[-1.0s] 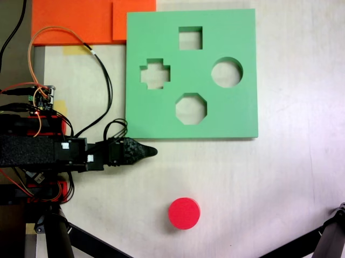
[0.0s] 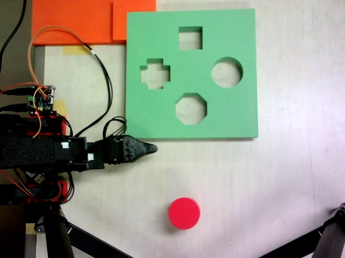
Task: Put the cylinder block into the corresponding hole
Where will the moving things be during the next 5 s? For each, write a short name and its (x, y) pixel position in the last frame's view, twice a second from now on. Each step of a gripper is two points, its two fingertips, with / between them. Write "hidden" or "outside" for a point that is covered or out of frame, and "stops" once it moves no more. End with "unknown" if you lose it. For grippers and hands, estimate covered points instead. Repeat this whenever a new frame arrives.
red cylinder block: (184, 213) (184, 213) (184, 213) (184, 213) (184, 213) (188, 211) (193, 209) (208, 171) (220, 112) (228, 62) (230, 62)
gripper: (157, 146)/(142, 149) (155, 180)/(159, 161) (151, 191)/(157, 162) (149, 217)/(160, 170) (176, 232)/(189, 185) (187, 241)/(201, 199) (198, 229)/(207, 201) (206, 204)/(213, 171) (235, 93)/(222, 66) (248, 71)/(231, 50) (248, 70)/(230, 51)

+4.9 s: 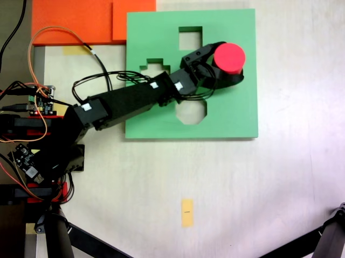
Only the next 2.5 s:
red cylinder block: (229, 62) (231, 64) (227, 69) stops
gripper: (248, 70)/(230, 51) (250, 71)/(232, 53) (242, 86)/(216, 60) (209, 97)/(193, 78) (170, 152)/(156, 150) (158, 155)/(143, 153)

